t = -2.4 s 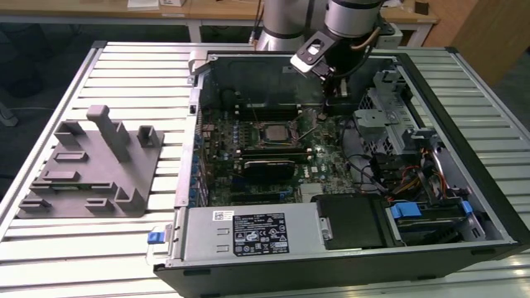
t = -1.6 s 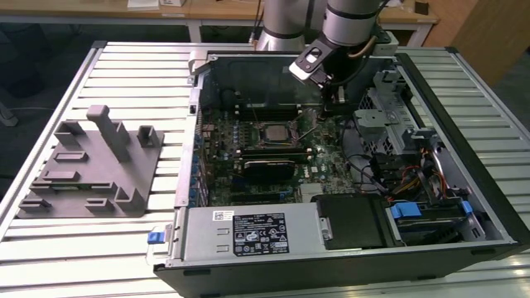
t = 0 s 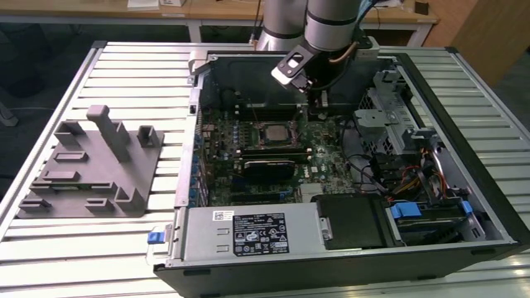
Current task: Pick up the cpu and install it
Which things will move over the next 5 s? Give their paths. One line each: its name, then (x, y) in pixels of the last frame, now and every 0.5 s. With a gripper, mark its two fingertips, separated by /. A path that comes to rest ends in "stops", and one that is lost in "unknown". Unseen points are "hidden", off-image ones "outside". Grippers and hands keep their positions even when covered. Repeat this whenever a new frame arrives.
metal CPU socket retention frame: (301, 122) (293, 121) (286, 122) (283, 126) (279, 130) stops
gripper: (312, 119)/(311, 119) (302, 120)/(302, 119) (297, 120)/(297, 120) (297, 120)/(297, 120) (294, 120)/(294, 120) (294, 120)/(294, 120) (290, 121)/(290, 121) (287, 123)/(287, 123) (282, 125)/(282, 125) stops

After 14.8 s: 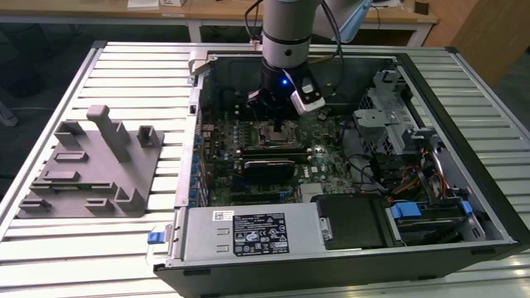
gripper: (277, 129)/(276, 129) (276, 129)/(276, 129) (275, 130)/(274, 130) (270, 131)/(270, 131) (268, 132)/(267, 132) stops

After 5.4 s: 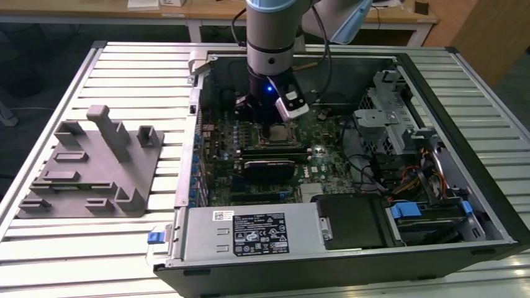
gripper: (265, 133)/(265, 133) (266, 131)/(265, 131) (266, 129)/(266, 129) (266, 126)/(266, 126) (267, 123)/(266, 123) (267, 123)/(266, 123) (269, 123)/(269, 123) (274, 123)/(273, 123) (278, 123)/(278, 123) stops

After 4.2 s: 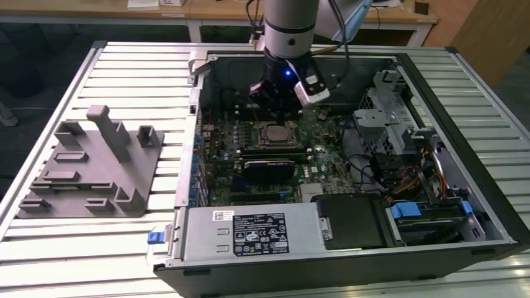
gripper: (279, 123)/(279, 123) (280, 123)/(280, 123) (280, 121)/(280, 121) (280, 120)/(280, 120) (281, 120)/(280, 120) (281, 120)/(280, 120) (279, 120)/(279, 120) (273, 120)/(272, 120) (265, 120)/(264, 120) (257, 120)/(257, 120) (253, 120)/(253, 120)

